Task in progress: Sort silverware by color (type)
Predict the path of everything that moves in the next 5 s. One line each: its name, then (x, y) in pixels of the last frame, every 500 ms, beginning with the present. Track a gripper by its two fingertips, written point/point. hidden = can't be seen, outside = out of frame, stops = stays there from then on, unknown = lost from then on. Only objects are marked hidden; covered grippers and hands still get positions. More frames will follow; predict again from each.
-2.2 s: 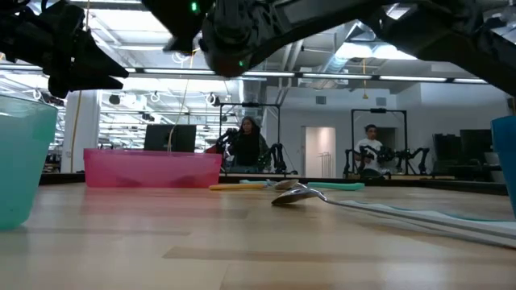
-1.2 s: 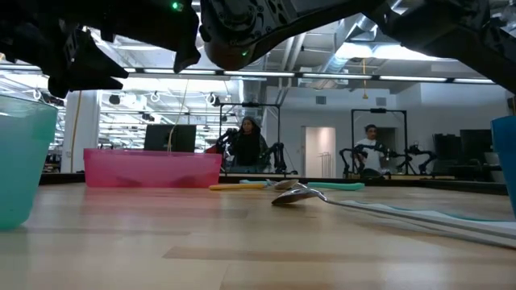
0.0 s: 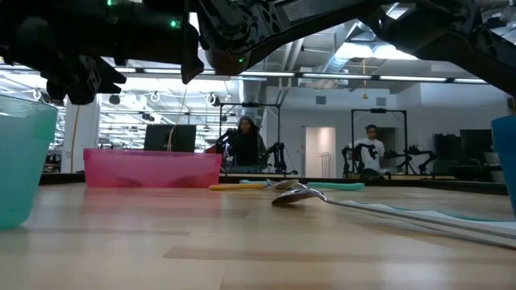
robot's left gripper: (121, 90)/(126, 82) (121, 91)/(126, 81) (118, 97)/(124, 85) (110, 110)/(119, 97) (110, 111)/(118, 99) (110, 111)/(118, 98) (110, 111)/(118, 99) (109, 111)/(118, 99) (109, 112)/(118, 99) stops

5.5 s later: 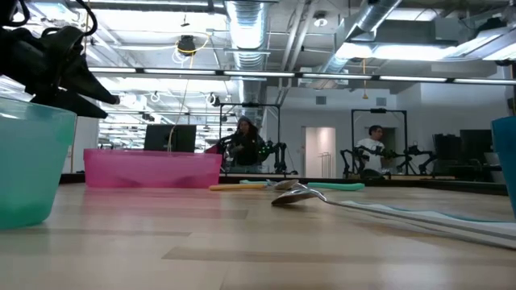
robot's left gripper: (108, 115)/(115, 103) (108, 115)/(115, 101) (109, 113)/(116, 100) (111, 111)/(117, 98) (112, 111)/(118, 99) (113, 109)/(118, 97) stops
robot's right gripper: (377, 0)/(376, 5) (348, 76)/(348, 78) (290, 69)/(289, 73) (317, 32)/(314, 44) (298, 57)/(300, 64) (302, 80)/(304, 86) (305, 132)/(308, 135) (313, 171)/(318, 169) (329, 180)/(334, 176) (334, 196)/(341, 192) (330, 191)/(337, 190)

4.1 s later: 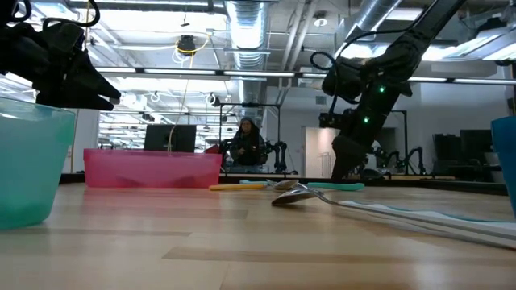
teal-handled spoon: (326, 186) (326, 186) (319, 185) (315, 187) (314, 188) (314, 188) (314, 188) (314, 188) (314, 188) (312, 184) (311, 181)
robot's right gripper: (331, 182)/(335, 178) (334, 196)/(341, 192) (324, 186)/(330, 187) (316, 173)/(326, 172) (320, 174)/(331, 171) (323, 177)/(335, 175) (328, 172)/(340, 170) (326, 175)/(338, 173) (318, 200)/(331, 197) (323, 203)/(330, 201) (317, 190)/(322, 190)

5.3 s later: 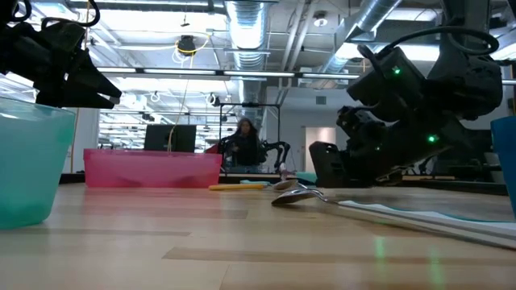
teal-handled spoon: (310, 177) (289, 149) (235, 134) (196, 122) (161, 115) (112, 102) (60, 53) hidden hidden hidden hidden
robot's left gripper: (115, 105)/(121, 95) (115, 105)/(121, 95) (115, 104)/(122, 94) (115, 104)/(122, 94) (119, 79)/(126, 70) (118, 89)/(126, 82) stops
robot's right gripper: (316, 185)/(321, 185) (293, 157)/(298, 158) (244, 140)/(248, 141) (214, 129)/(217, 132) (206, 119)/(210, 122) (143, 108)/(148, 111) (107, 48)/(113, 54) (104, 13)/(110, 19) (17, 8)/(28, 13) outside outside

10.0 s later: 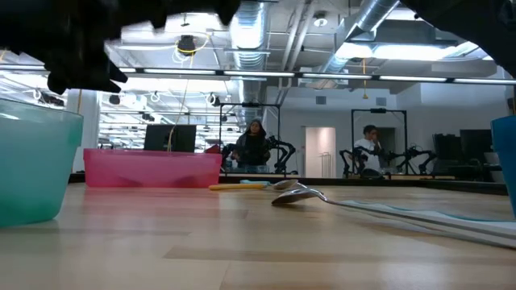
robot's left gripper: (122, 90)/(127, 82) (120, 92)/(126, 84) (119, 94)/(125, 86) (118, 95)/(124, 87) (118, 95)/(124, 88) (118, 95)/(123, 88) (118, 95)/(124, 88) (117, 98)/(123, 92) (116, 104)/(123, 97) stops
robot's right gripper: outside outside outside outside outside (339, 83)/(337, 94) (295, 172)/(298, 174) (320, 160)/(327, 170) (328, 155)/(343, 165) (331, 159)/(345, 165) (326, 192)/(340, 188)

